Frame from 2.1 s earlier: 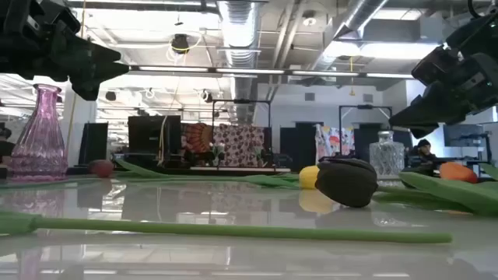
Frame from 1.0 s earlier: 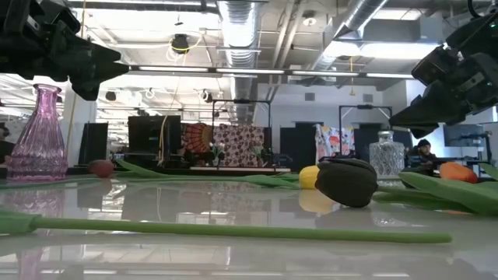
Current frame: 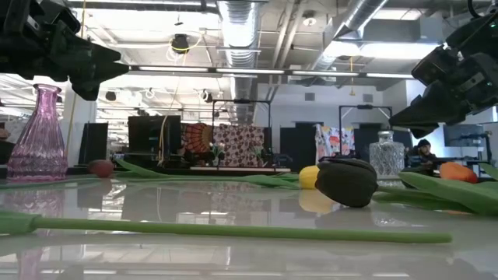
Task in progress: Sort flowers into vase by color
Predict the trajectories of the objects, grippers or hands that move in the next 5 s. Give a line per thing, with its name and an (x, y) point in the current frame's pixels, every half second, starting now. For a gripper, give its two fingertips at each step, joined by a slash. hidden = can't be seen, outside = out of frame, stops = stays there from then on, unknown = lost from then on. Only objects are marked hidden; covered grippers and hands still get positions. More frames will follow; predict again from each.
black flower with bare stem: (360, 177) (360, 177) (360, 177) (360, 177) (360, 177) (360, 177) (360, 177) (359, 175) (354, 166) (349, 157) (316, 114)
robot's left gripper: (127, 69)/(120, 58) (127, 68)/(120, 58) (128, 62)/(121, 47) (131, 62)/(132, 49) (166, 61)/(165, 50) (212, 62)/(212, 58) (222, 53)/(222, 51) (221, 59)/(222, 57) (220, 64)/(220, 63) (220, 65)/(220, 63) (219, 69)/(219, 68)
robot's right gripper: (392, 125)/(390, 127) (392, 125)/(390, 127) (392, 125)/(390, 127) (380, 93)/(377, 94) (373, 36)/(372, 39) (363, 75)/(362, 79) (332, 111)/(335, 114) (338, 159)/(343, 158) (350, 186)/(354, 184) (340, 174)/(340, 174) (289, 100)/(289, 100)

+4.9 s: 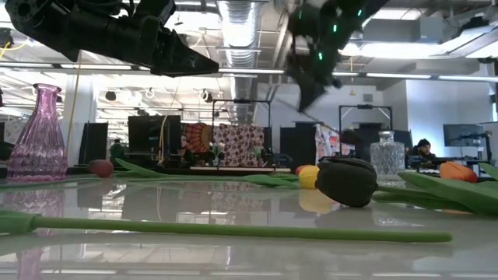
pink glass vase: (40, 137) (40, 137) (40, 137) (40, 137) (40, 137) (23, 135) (5, 131) stops
black flower with bare stem: (322, 122) (274, 57) (245, 38) (195, 43) (141, 52) (107, 52) (82, 43) (69, 35) (54, 25) (49, 28) (44, 28)
robot's left gripper: (219, 68)/(220, 67) (198, 75)/(203, 74) (161, 64)/(167, 59) (125, 43)/(133, 38) (112, 39)/(121, 36) stops
robot's right gripper: (297, 112)/(297, 112) (264, 52)/(264, 52) (224, 21)/(224, 21) (167, 18)/(167, 18) (135, 36)/(135, 36) (119, 45)/(119, 45) (103, 33)/(102, 32) (96, 16)/(96, 15) (70, 13)/(68, 7) (77, 25)/(67, 3) (133, 39)/(125, 19)

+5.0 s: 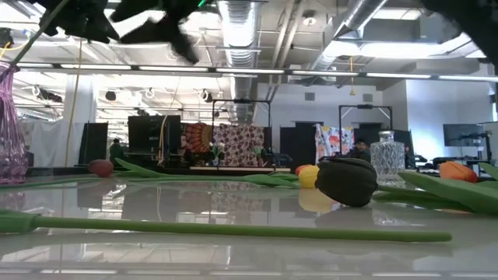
black tulip with green leaves: (420, 191) (420, 191) (420, 191) (420, 191) (420, 191) (422, 192) (423, 192) (409, 184) (373, 161) (323, 71) hidden
robot's left gripper: (111, 42)/(120, 39) (110, 45)/(118, 43) (109, 50)/(116, 49) (112, 50)/(119, 48) (114, 45)/(119, 41) (109, 21)/(113, 14) (104, 38)/(108, 34) (109, 66)/(113, 65) (103, 68)/(107, 70) (93, 58)/(97, 64) (111, 49)/(115, 54)
robot's right gripper: (125, 41)/(116, 20) (289, 47)/(282, 55) (385, 85)/(381, 90) outside/(491, 107) outside outside outside outside outside (354, 72)/(354, 72) outside

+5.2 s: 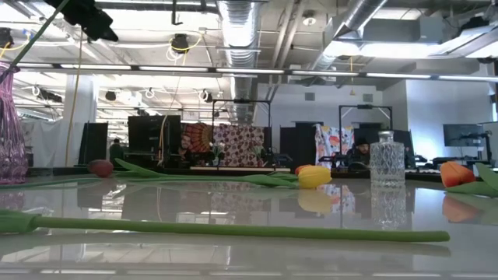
black tulip with green leaves: hidden hidden hidden hidden (15, 16) (22, 16) (30, 17) (34, 17) stops
robot's left gripper: (112, 34)/(118, 40) (103, 55)/(110, 60) (106, 54)/(114, 59) (99, 40)/(107, 44) (99, 37)/(107, 41) (103, 44)/(110, 49) (95, 37)/(103, 42) (89, 29)/(98, 33) (125, 59)/(131, 62) (173, 90)/(177, 92) (184, 141)/(183, 141)
robot's right gripper: outside outside outside outside outside outside (41, 6)/(50, 13) (163, 44)/(167, 58) (269, 100)/(268, 107) (278, 108)/(276, 115) (283, 134)/(277, 134)

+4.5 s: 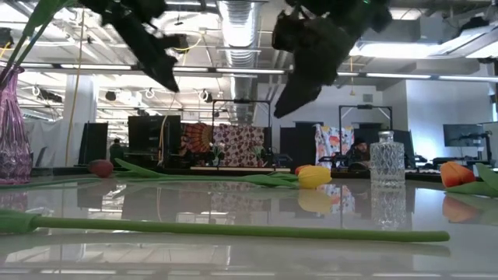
dark red tulip with green leaves: (156, 173) (156, 173) (156, 173) (157, 165) (165, 114) (161, 31) (143, 3) (150, 4) (173, 25) (179, 80) (176, 100)
robot's left gripper: (173, 90)/(177, 92) (184, 141)/(183, 141) (174, 172)/(171, 173) (154, 182)/(154, 182) (191, 105)/(191, 105) (171, 8)/(171, 8) outside outside (197, 6)/(197, 6) (191, 77)/(191, 77) (188, 102)/(188, 102)
robot's right gripper: (278, 108)/(276, 115) (283, 134)/(277, 134) (281, 135)/(276, 134) (282, 138)/(278, 137) (281, 137)/(278, 137) (267, 118)/(264, 118) (252, 85)/(249, 88) (241, 64)/(240, 66) (241, 26)/(240, 4) (255, 43)/(254, 25) (256, 79)/(256, 68)

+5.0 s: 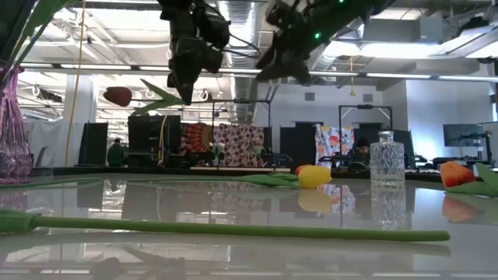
dark red tulip with green leaves: (176, 100) (179, 96) (181, 94) (186, 106) (195, 122) (240, 37) (254, 15) (258, 12) stops
robot's left gripper: (188, 102)/(188, 102) (188, 98)/(189, 98) (190, 97)/(190, 97) (194, 96)/(194, 96) (205, 89)/(202, 81) (229, 58)/(224, 51) (265, 26)/(263, 22) (259, 14)/(259, 11) (259, 9)/(259, 8) (262, 4)/outside (262, 3)/(262, 2)
robot's right gripper: (256, 79)/(256, 68) (225, 102)/(227, 87) (224, 109)/(225, 95) (225, 105)/(226, 102) (242, 139)/(242, 139) (259, 56)/(259, 57) (255, 35)/(255, 35) (256, 29)/(256, 30) stops

